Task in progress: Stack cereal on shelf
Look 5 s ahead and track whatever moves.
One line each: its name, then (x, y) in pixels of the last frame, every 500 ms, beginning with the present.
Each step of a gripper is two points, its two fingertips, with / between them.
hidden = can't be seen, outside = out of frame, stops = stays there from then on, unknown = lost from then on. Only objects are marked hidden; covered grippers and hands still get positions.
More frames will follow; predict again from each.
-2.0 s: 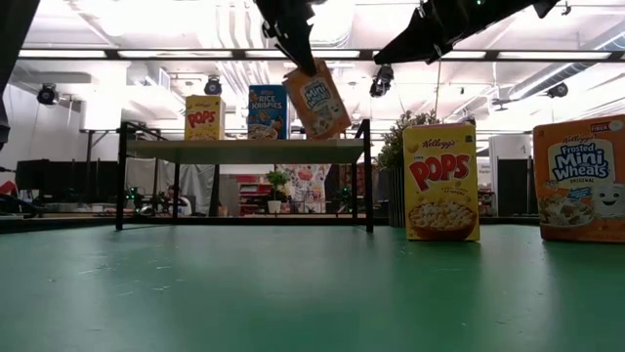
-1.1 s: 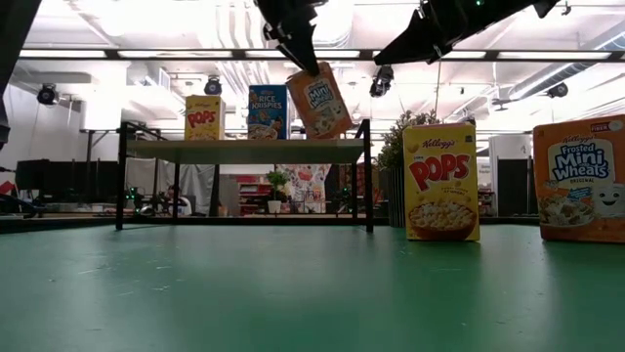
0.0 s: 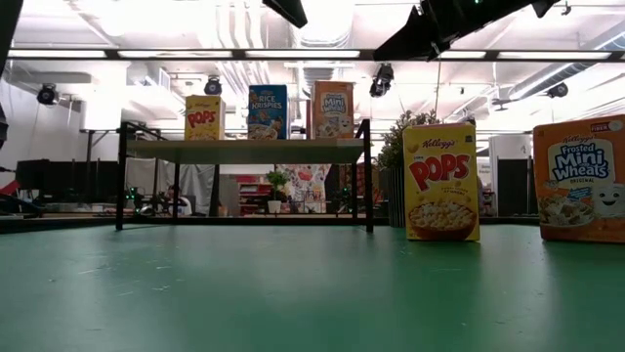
robot's left gripper: (299, 26)/(302, 23) (274, 5)/outside outside (210, 17)/(209, 10) (199, 44)/(197, 36) (196, 52)/(194, 44) stops
robot's right gripper: (372, 56)/(372, 56) (372, 58)/(372, 58) (364, 77)/(364, 78) (350, 71)/(350, 71) (358, 84)/(358, 84) (349, 101)/(349, 101) (340, 107)/(341, 107) (341, 98)/(341, 98) (318, 125)/(319, 125) stops

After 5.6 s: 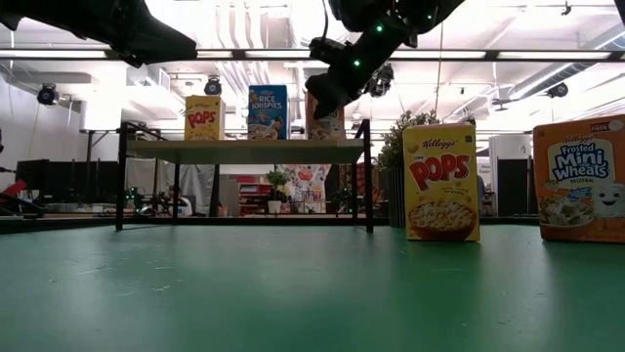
robot's left gripper: (196, 53)/(194, 45) (196, 53)/(194, 45) (196, 53)/(194, 45) (197, 52)/(195, 43) (197, 52)/(195, 43) (196, 52)/(195, 43) (196, 52)/(195, 43) (196, 52)/(195, 43) (196, 52)/(195, 43) (204, 53)/(205, 35) (185, 70)/(193, 46)
robot's right gripper: (314, 117)/(315, 117) (310, 113)/(310, 113) (320, 84)/(320, 84) (349, 83)/(349, 84) (340, 98)/(340, 98) (349, 97)/(349, 97) (334, 94)/(334, 94) (336, 94)/(336, 94) (333, 93)/(333, 93) (309, 65)/(309, 65) (319, 49)/(319, 49)

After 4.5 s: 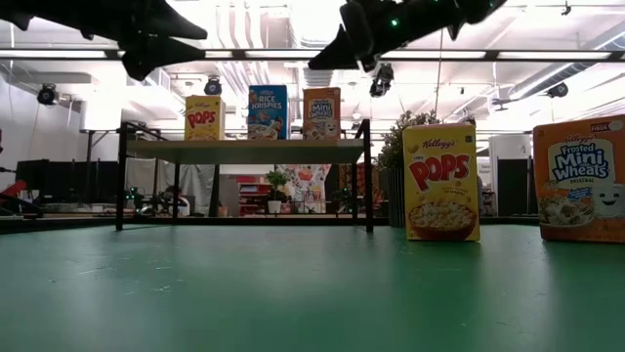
robot's left gripper: (204, 53)/(205, 35) (185, 70)/(193, 46) (1, 40)/(33, 14) outside outside outside outside outside outside (136, 20)/(130, 10) (215, 29)/(208, 32)
robot's right gripper: (309, 65)/(309, 65) (319, 49)/(319, 49) (321, 50)/(321, 50) (320, 52)/(320, 52) (321, 58)/(321, 58) (321, 58)/(321, 58) (321, 61)/(321, 61) (320, 58)/(320, 58) (326, 71)/(326, 71) (341, 85)/(341, 85) (346, 74)/(346, 74)

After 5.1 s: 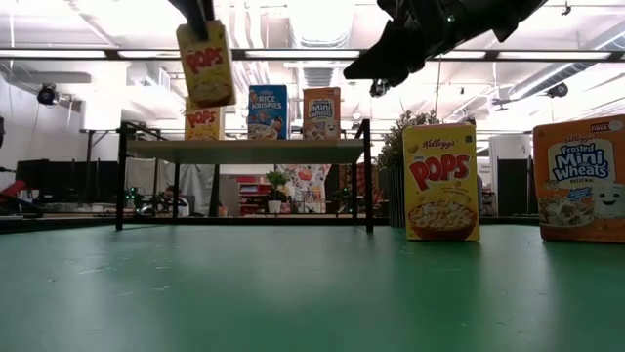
yellow Corn Pops cereal box: (206, 65) (186, 92) (197, 104) (196, 107) (195, 109) stops
robot's left gripper: (212, 35)/(205, 38) (195, 68)/(188, 69) (206, 81)/(198, 81) (204, 85)/(197, 86) (201, 93)/(193, 94) (203, 93)/(194, 94) (203, 92)/(192, 94) (202, 89)/(192, 91) (207, 77)/(196, 82) (225, 44)/(216, 32) (207, 41)/(191, 23)
robot's right gripper: (346, 73)/(346, 73) (347, 64)/(347, 64) stops

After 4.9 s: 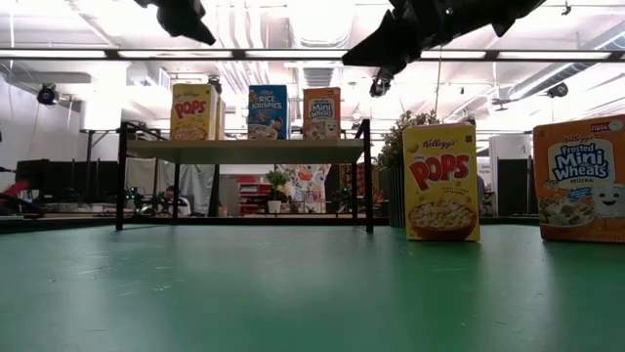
orange Mini Wheats cereal box: (583, 180) (583, 180) (583, 180) (583, 180) (583, 180) (584, 179) (567, 163) (504, 110) (412, 30) (357, 33) (336, 64)
robot's left gripper: (214, 40)/(201, 23) outside outside outside outside outside outside outside outside outside outside
robot's right gripper: (343, 58)/(343, 59) (356, 75)/(356, 75) (420, 86)/(420, 86) (515, 96)/(519, 99) (557, 100)/(562, 109) (593, 144)/(587, 144) (581, 135)/(577, 137) (518, 87)/(517, 91) (437, 13)/(439, 24) (372, 10)/(375, 18) (345, 61)/(348, 63)

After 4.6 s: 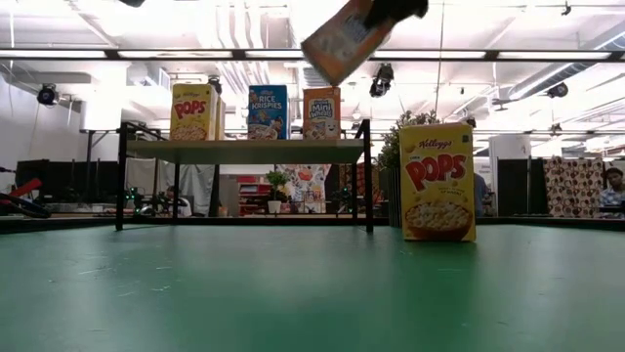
orange Mini Wheats cereal box: (349, 38) (333, 71) (321, 98) (322, 102) (323, 106) stops
robot's right gripper: (366, 25)/(369, 32) (342, 69)/(345, 71) (332, 83)/(335, 83) (330, 82)/(333, 81) (327, 81)/(332, 81) (331, 82)/(332, 82) (330, 81)/(328, 79) (328, 78)/(326, 77) (303, 57)/(307, 58) (290, 73)/(290, 73) (294, 77)/(294, 77)

